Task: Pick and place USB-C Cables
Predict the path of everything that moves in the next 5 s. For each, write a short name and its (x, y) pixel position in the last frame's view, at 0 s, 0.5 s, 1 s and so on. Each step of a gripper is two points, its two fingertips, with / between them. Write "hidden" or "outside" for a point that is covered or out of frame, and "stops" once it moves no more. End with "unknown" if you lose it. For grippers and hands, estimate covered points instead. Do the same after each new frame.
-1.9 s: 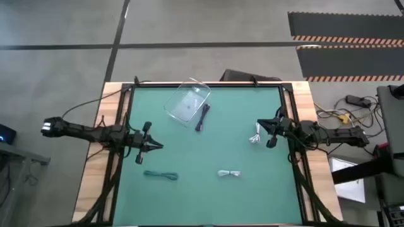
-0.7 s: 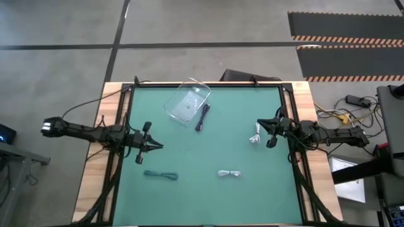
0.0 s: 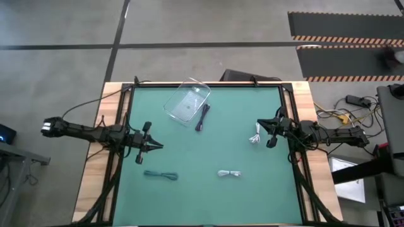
robot's left gripper: (164, 148)/(164, 148) (164, 148)/(164, 148) (164, 148)/(164, 148) (164, 148)/(164, 148) (164, 148)/(164, 148) (164, 148)/(164, 148) (163, 145)/(163, 145) (161, 142)/(161, 142) (159, 140)/(159, 140) (165, 131)/(165, 131) (179, 133)/(179, 133)

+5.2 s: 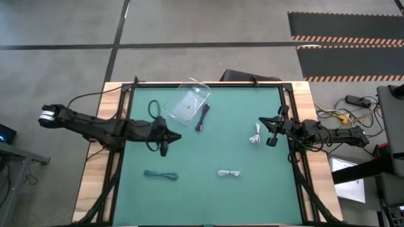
robot's left gripper: (181, 137)/(181, 137) (173, 161)/(173, 161) (158, 178)/(158, 178) (157, 180)/(157, 180) (157, 178)/(158, 182) (160, 177)/(161, 185) (161, 172)/(162, 179) (161, 172)/(162, 180) (162, 174)/(162, 179) (162, 176)/(162, 176) (164, 176)/(165, 177)

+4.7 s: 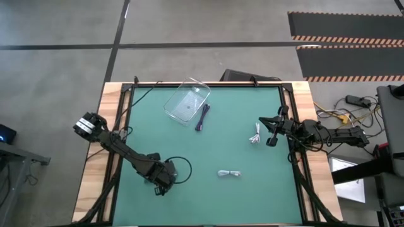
teal bundled cable: (161, 176) (170, 177) (179, 178) (190, 162) (201, 143) (204, 124) (197, 111) (196, 102) (197, 98) (191, 97) (187, 97)
robot's left gripper: (162, 176)/(162, 176) (166, 177)/(167, 177) (178, 179)/(178, 179) (192, 166)/(192, 166) (202, 143)/(202, 143) (205, 122)/(205, 122) (196, 111)/(196, 111) (197, 99)/(197, 99) (198, 97)/(198, 97) (190, 93)/(191, 94) (186, 97)/(187, 97)

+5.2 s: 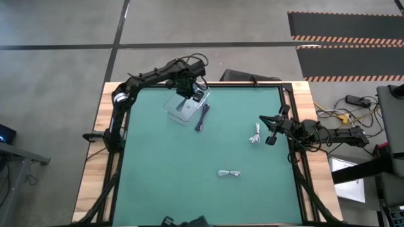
teal bundled cable: (186, 98) (186, 101) (186, 102) (187, 103) (188, 104) stops
robot's left gripper: (186, 98)/(187, 98) (186, 101)/(186, 101) (187, 102)/(187, 102) (187, 102)/(187, 102) (188, 102)/(188, 103) (188, 101)/(190, 102) (189, 97)/(191, 99) (203, 103)/(205, 105) (205, 120)/(206, 122) (203, 122)/(204, 125) (202, 122)/(202, 125)

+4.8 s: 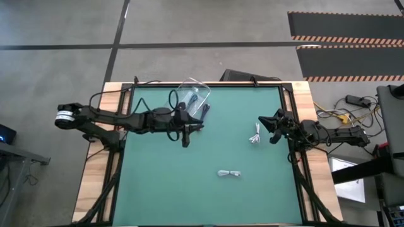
white bundled cable: (256, 134) (256, 134) (256, 134) hidden hidden hidden hidden hidden (252, 133) (243, 130) (227, 131)
robot's left gripper: (203, 122)/(204, 125) (196, 121)/(197, 124) (192, 122)/(193, 125) (192, 122)/(193, 125) (192, 122)/(192, 125) (192, 122)/(192, 125) (192, 123)/(192, 125) (192, 123)/(192, 125) (192, 123)/(192, 125) (192, 123)/(192, 126) (193, 127)/(193, 130)
robot's right gripper: (258, 119)/(258, 119) (257, 119)/(257, 119) (250, 120)/(250, 120) (250, 125)/(250, 125) (258, 132)/(258, 132) (257, 133)/(261, 132) (250, 135)/(259, 133) (253, 137)/(259, 135) (254, 135)/(254, 135) (240, 132)/(240, 132) (225, 132)/(225, 132)

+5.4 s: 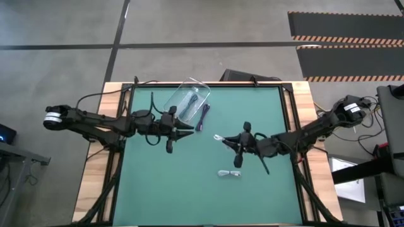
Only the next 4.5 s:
white bundled cable: (223, 141) (227, 146) (231, 148) (231, 148) (231, 149) (231, 149) (231, 148) (231, 148) (224, 144) (211, 124)
robot's left gripper: (194, 129)/(194, 132) (204, 135)/(204, 138) (209, 139)/(209, 142) (213, 140)/(212, 143) (218, 142)/(217, 148) (230, 142)/(229, 151) (231, 146)/(231, 147) (231, 147)/(231, 147) (226, 142)/(226, 142) (214, 123)/(214, 123)
robot's right gripper: (222, 140)/(223, 139) (225, 144)/(226, 143) (229, 145)/(229, 144) (229, 145)/(229, 145) (229, 146)/(229, 145) (229, 146)/(229, 145) (229, 147)/(229, 146) (228, 148)/(229, 142) (235, 145)/(235, 136) (242, 144)/(243, 135)

